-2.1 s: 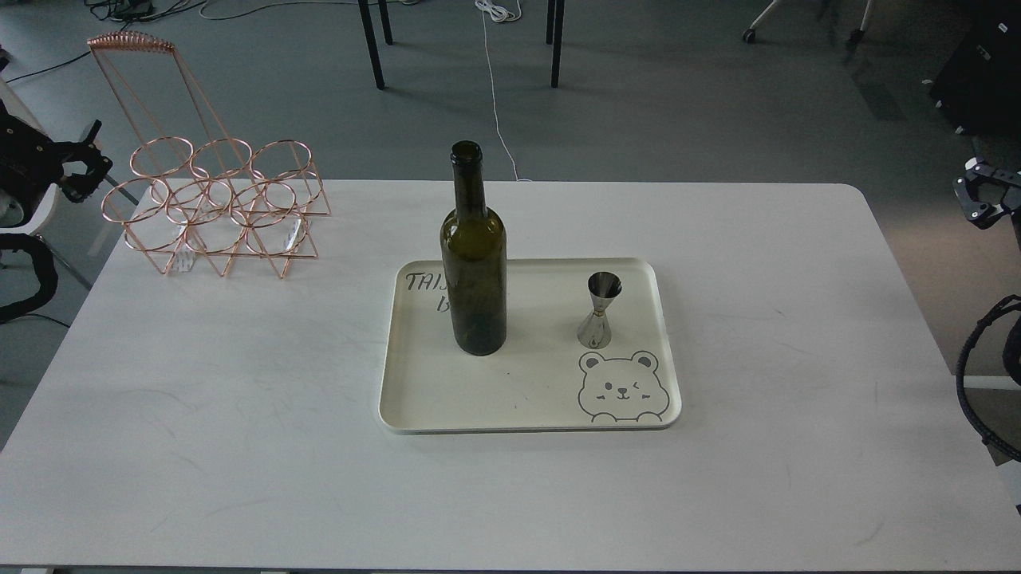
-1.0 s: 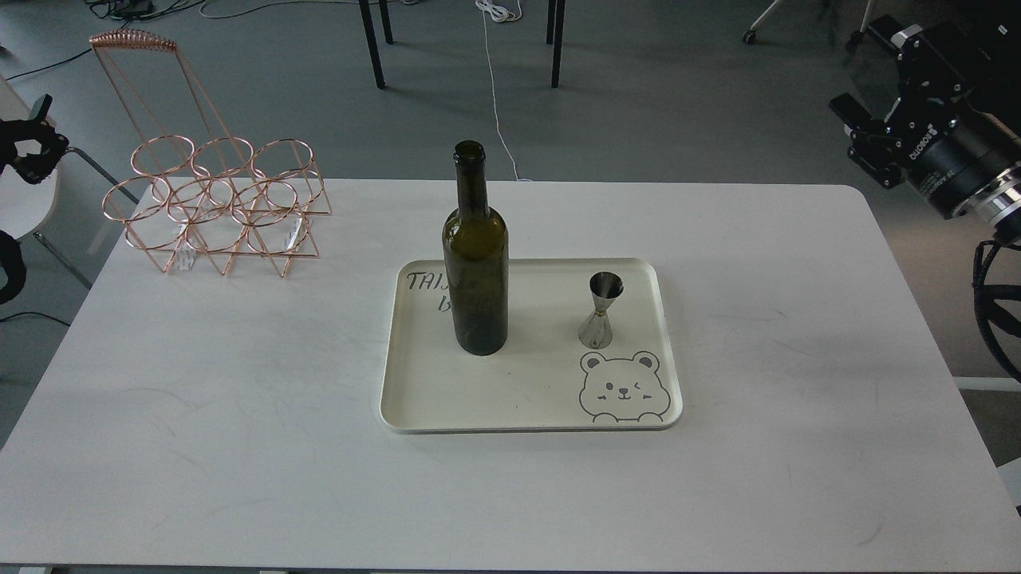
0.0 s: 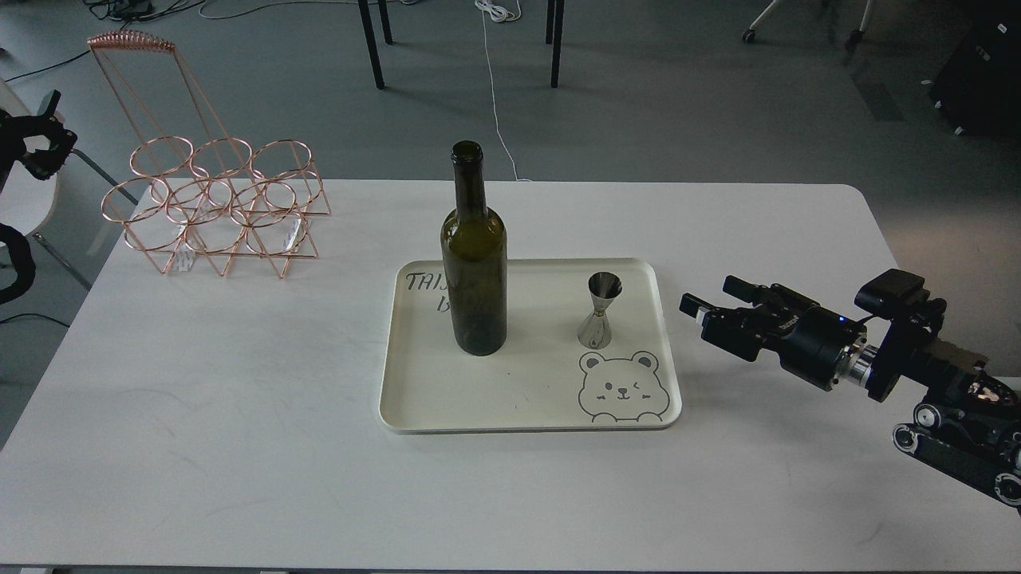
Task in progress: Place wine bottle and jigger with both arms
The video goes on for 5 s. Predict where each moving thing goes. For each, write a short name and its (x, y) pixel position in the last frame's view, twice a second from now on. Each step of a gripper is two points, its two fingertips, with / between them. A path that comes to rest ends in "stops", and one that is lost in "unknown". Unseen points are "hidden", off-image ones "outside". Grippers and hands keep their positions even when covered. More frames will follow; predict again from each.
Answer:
steel jigger: (600, 309) (600, 309) (590, 306) (590, 306) (600, 289) (710, 241) (816, 301) (811, 307) stops
robot's left gripper: outside/(46, 90) outside/(39, 92) outside/(37, 85) outside/(38, 84) outside/(36, 83) outside/(35, 82) outside/(48, 83) outside/(49, 83) outside/(42, 77) outside/(40, 29) (184, 1)/(174, 63)
robot's right gripper: (679, 305)/(717, 289) (625, 316)/(655, 293) (589, 309)/(613, 287) (570, 314)/(589, 295) (573, 295)/(579, 289) (718, 227)/(725, 223) (799, 297)/(811, 294) (787, 303)/(813, 296) (815, 325)/(863, 312) (914, 152)/(966, 158) (945, 36)/(955, 88)

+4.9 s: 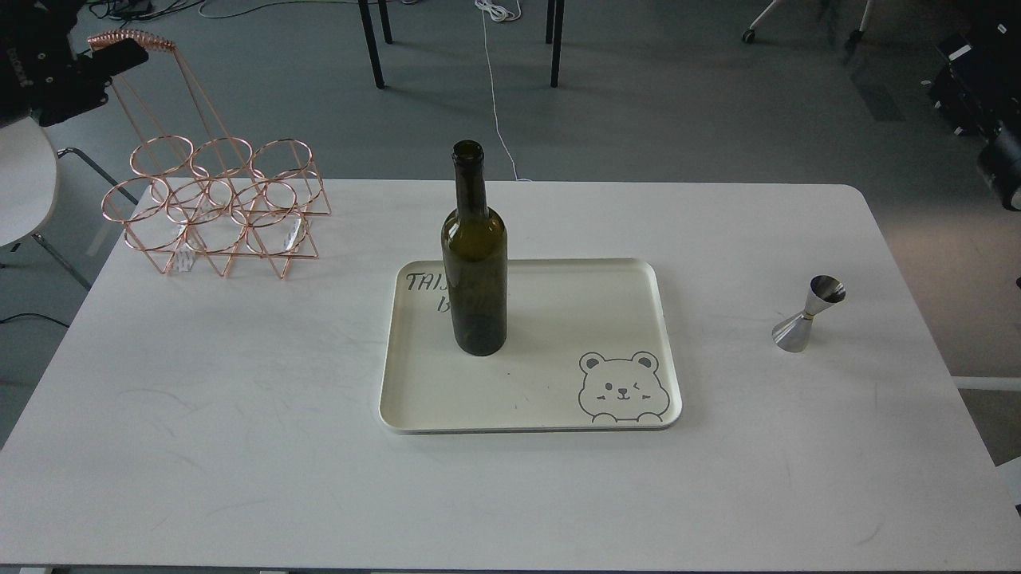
dark green wine bottle: (474, 260) (474, 260) (474, 260) (474, 260) (446, 214) (303, 130) (231, 119) (213, 115) (214, 107) (224, 117) (240, 136)
robot's left gripper: outside/(141, 44) (382, 154)/(329, 128) (509, 227)/(461, 182) (500, 187)/(473, 166) (468, 113)/(453, 104) outside outside outside outside outside (235, 20)/(207, 13)
robot's right gripper: (946, 42)/(964, 88) outside/(983, 78) outside/(997, 61) outside/(995, 62) outside/(1004, 61) outside/(1006, 61) stops

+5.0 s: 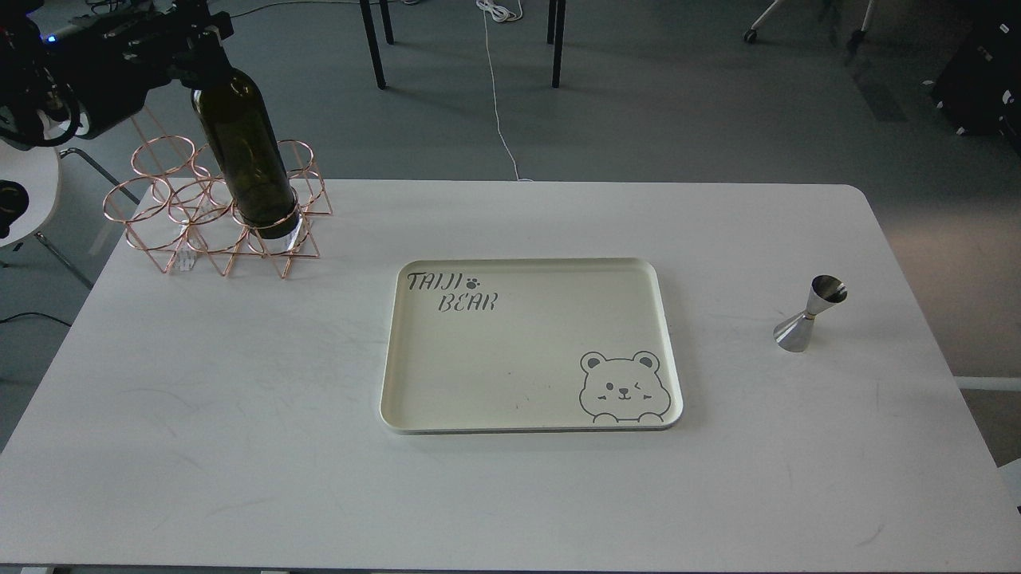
dark green wine bottle: (241, 137) (252, 159) stops
robot's left gripper: (237, 21)/(209, 14) (260, 64)/(211, 51) (256, 67)/(195, 52) (246, 52)/(219, 48) (249, 61)/(219, 56) (254, 65)/(193, 56) (258, 67)/(196, 59) (240, 57)/(220, 54) (252, 60)/(190, 53) (246, 49)/(222, 46) (248, 52)/(213, 48)

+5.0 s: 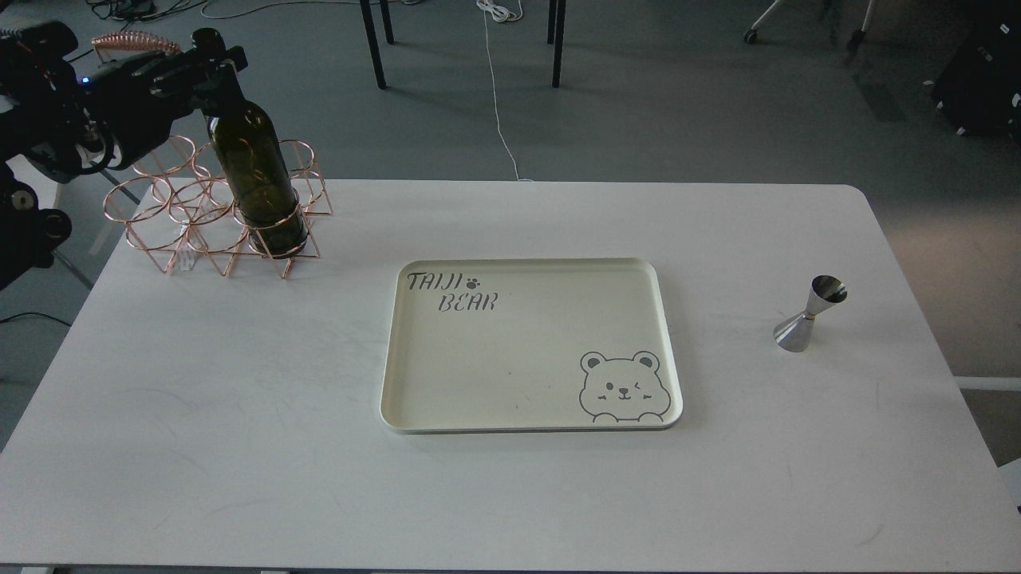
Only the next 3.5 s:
robot's left gripper: (250, 53)/(210, 48) (256, 54)/(198, 48) (230, 44)/(215, 42) (235, 48)/(183, 43) (209, 19)/(145, 22) outside outside outside/(26, 138)
robot's right gripper: outside/(1019, 65) outside outside/(1019, 65) outside/(1019, 64) outside outside outside outside/(1000, 175)

